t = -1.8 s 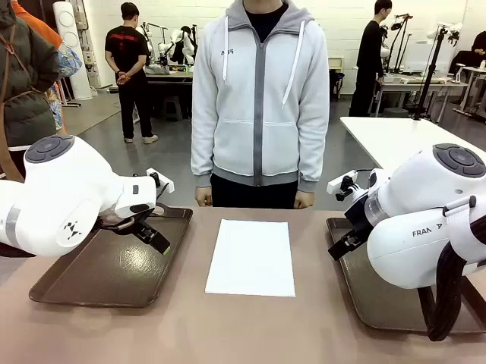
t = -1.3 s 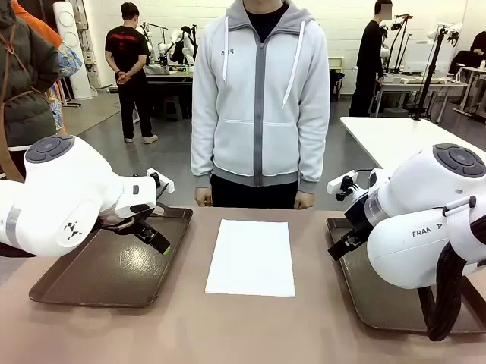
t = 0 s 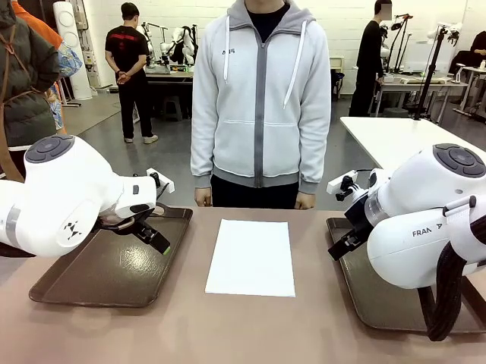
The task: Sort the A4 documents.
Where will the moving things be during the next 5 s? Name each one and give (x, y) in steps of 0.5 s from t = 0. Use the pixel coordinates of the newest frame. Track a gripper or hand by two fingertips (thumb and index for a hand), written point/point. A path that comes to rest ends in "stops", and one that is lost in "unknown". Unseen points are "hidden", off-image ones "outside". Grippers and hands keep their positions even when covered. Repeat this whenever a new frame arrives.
hand on the left: (209, 205)/(202, 206) (209, 205)/(202, 206) (209, 205)/(202, 206) (209, 205)/(202, 206) (209, 205)/(202, 206) (209, 204)/(202, 206) (209, 204)/(203, 206) (209, 204)/(203, 206) (206, 199)/(202, 202) (207, 173)/(204, 179) (231, 220)/(218, 224)
hand on the right: (297, 207)/(302, 209) (297, 207)/(302, 209) (296, 207)/(301, 209) (296, 207)/(301, 209) (295, 207)/(301, 209) (295, 207)/(301, 209) (296, 206)/(301, 209) (297, 207)/(302, 209) (298, 201)/(304, 202) (301, 187)/(307, 190) (288, 218)/(292, 226)
robot's left gripper: (166, 251)/(143, 234) (166, 251)/(143, 234) (166, 251)/(143, 234) (158, 223)/(135, 209) (106, 196)/(84, 188) (95, 187)/(78, 182) (95, 189)/(79, 185) (99, 192)/(84, 188) stops
robot's right gripper: (358, 239)/(331, 255) (358, 239)/(331, 255) (358, 239)/(331, 255) (358, 219)/(331, 232) (408, 186)/(384, 191) (430, 179)/(410, 177) (437, 180)/(417, 177) (458, 179)/(436, 175) stops

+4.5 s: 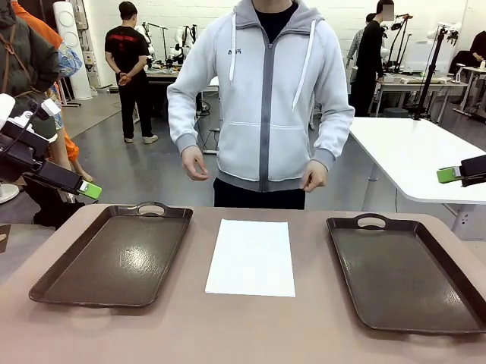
white A4 sheet: (252, 257) (252, 257) (250, 256) (247, 233) (241, 184) (239, 180) (245, 176) (251, 172) (247, 170) (238, 172) (235, 183)
hand on the left: (207, 173)/(204, 179) (231, 220)/(218, 224) (224, 222)/(214, 221) (221, 199)/(215, 200) (213, 171)/(206, 172) (214, 171)/(207, 172) (220, 168)/(213, 170) (227, 165)/(219, 167) (224, 164)/(217, 166) (216, 166)/(209, 167) (215, 169)/(207, 171)
hand on the right: (301, 187)/(307, 190) (288, 218)/(292, 226) (282, 218)/(293, 227) (283, 206)/(289, 221) (267, 168)/(274, 173) (269, 170)/(277, 172) (274, 168)/(282, 171) (280, 165)/(287, 169) (320, 179)/(332, 188) (372, 200)/(392, 214) (380, 205)/(401, 218)

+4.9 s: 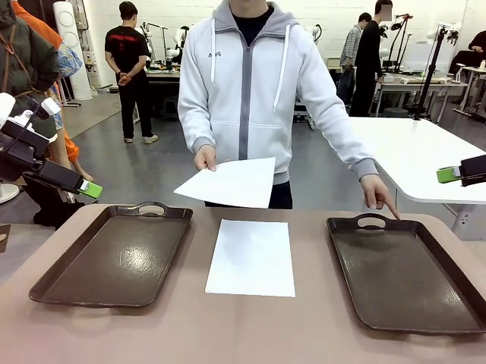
white A4 sheet: (234, 183) (240, 181) (245, 180) (248, 179) (251, 178) (252, 176) (255, 175) stops
hand on the left: (213, 170)/(206, 171) (219, 168)/(211, 169) (223, 167)/(215, 169) (226, 166)/(219, 168) (228, 165)/(220, 167) (230, 165)/(221, 167) stops
hand on the right: (379, 206)/(399, 219) (385, 201)/(406, 215) (389, 201)/(409, 215) (392, 202)/(412, 216) (393, 202)/(413, 216) stops
robot's right gripper: (461, 181)/(438, 177) (461, 181)/(438, 177) (460, 182)/(438, 177) (418, 190)/(401, 170) (350, 191)/(340, 162) (313, 191)/(308, 160) (298, 194)/(297, 162) (289, 194)/(289, 162) (281, 193)/(281, 166) (279, 185)/(279, 172) (278, 178)/(278, 177)

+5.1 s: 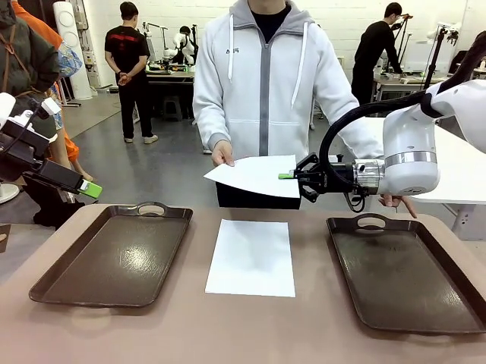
white A4 sheet: (258, 177) (254, 183) (255, 184) (256, 186) (257, 187) (270, 192) (319, 210) (374, 240) (398, 268) (399, 261) (399, 261)
hand on the left: (232, 165)/(224, 168) (232, 163)/(225, 168) (230, 165)/(226, 170) (228, 167)/(227, 172) (226, 169)/(229, 174) (224, 185)/(226, 190) (215, 201)/(215, 205) (208, 202)/(203, 205) (210, 204)/(204, 206) stops
robot's right gripper: (278, 179)/(278, 177) (278, 178)/(278, 178) (280, 179)/(280, 178) (280, 179)/(280, 178) (280, 179)/(280, 178) (288, 181)/(288, 180) (332, 195)/(332, 194) (400, 222)/(400, 222) (409, 246)/(409, 245) stops

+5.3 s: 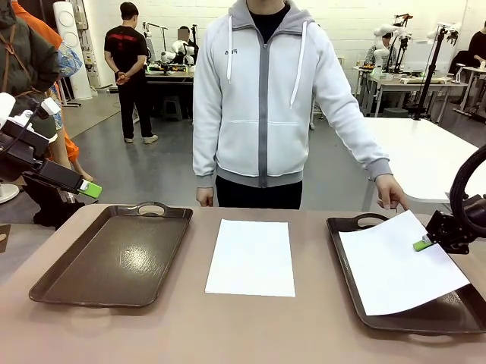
hand on the right: (393, 205)/(413, 219) (394, 205)/(414, 220) (395, 206)/(415, 221) (395, 206)/(415, 221) (396, 206)/(415, 222) (395, 206)/(414, 222) (367, 200)/(381, 211) (321, 189)/(327, 194) (305, 190)/(308, 198) (310, 196)/(315, 202) (309, 193)/(313, 200)
robot's right gripper: (415, 249)/(415, 249) (415, 252)/(414, 252) (416, 258)/(412, 253) (429, 264)/(412, 248) (439, 262)/(416, 242) (445, 264)/(419, 241) stops

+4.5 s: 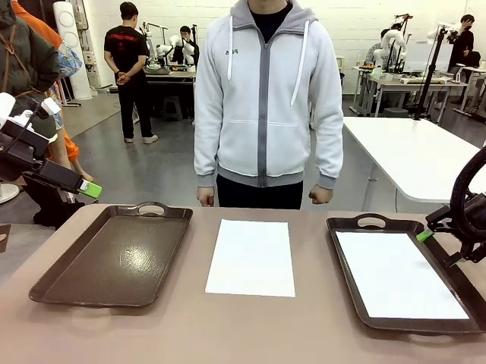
hand on the left: (211, 204)/(205, 206) (206, 201)/(201, 203) (202, 197)/(198, 200) (205, 193)/(203, 197) (206, 192)/(203, 197) (205, 192)/(203, 197) (205, 193)/(203, 197) (202, 196)/(200, 200) (198, 196)/(197, 201) (204, 200)/(201, 206) (224, 217)/(217, 221)
hand on the right: (310, 196)/(315, 202) (309, 193)/(313, 200) (308, 191)/(313, 197) (311, 192)/(315, 198) (312, 192)/(317, 199) (312, 192)/(317, 200) (313, 193)/(318, 202) (307, 194)/(312, 204) (304, 197)/(310, 206) (298, 204)/(303, 211) (292, 219)/(295, 226)
robot's right gripper: (445, 264)/(419, 241) (444, 265)/(417, 248) (388, 243)/(366, 247) (377, 202)/(359, 212) (394, 182)/(385, 185) (388, 180)/(378, 182) (390, 173)/(377, 175) (393, 173)/(379, 175) (400, 170)/(385, 171) stops

